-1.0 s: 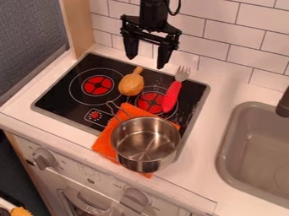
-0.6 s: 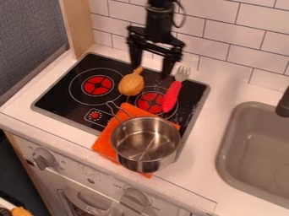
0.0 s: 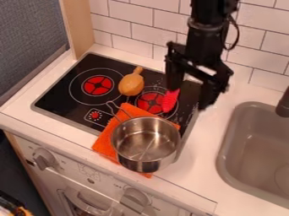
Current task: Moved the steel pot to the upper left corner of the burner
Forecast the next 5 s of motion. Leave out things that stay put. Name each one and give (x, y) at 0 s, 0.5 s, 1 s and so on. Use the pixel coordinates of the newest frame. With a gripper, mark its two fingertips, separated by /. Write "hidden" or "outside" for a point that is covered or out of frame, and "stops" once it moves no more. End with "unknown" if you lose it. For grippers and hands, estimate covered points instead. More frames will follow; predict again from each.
steel pot: (145, 143) (145, 143) (149, 143) (149, 143) (148, 143) (147, 142) (148, 132) (149, 122) (131, 92) (101, 70) (93, 58)
black robot gripper: (172, 91)/(202, 109) (170, 128)/(198, 152) (177, 149)/(206, 180) (172, 151)/(202, 181) (159, 145)/(191, 174) (161, 156)/(182, 178) (167, 147)/(183, 162) (173, 138)/(183, 146) (160, 103)/(165, 105) (128, 76)/(134, 78) (118, 63)/(124, 64)

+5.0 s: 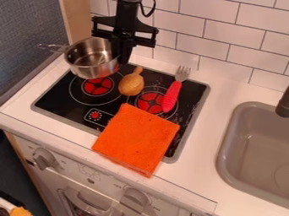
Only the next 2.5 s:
steel pot: (93, 58) (81, 59) (76, 64) (81, 71) stops
black robot gripper: (118, 63)/(124, 64) (106, 63)/(111, 65) (100, 67)/(105, 69) (102, 69)/(111, 71) (95, 58)/(125, 60) (109, 58)/(139, 63)

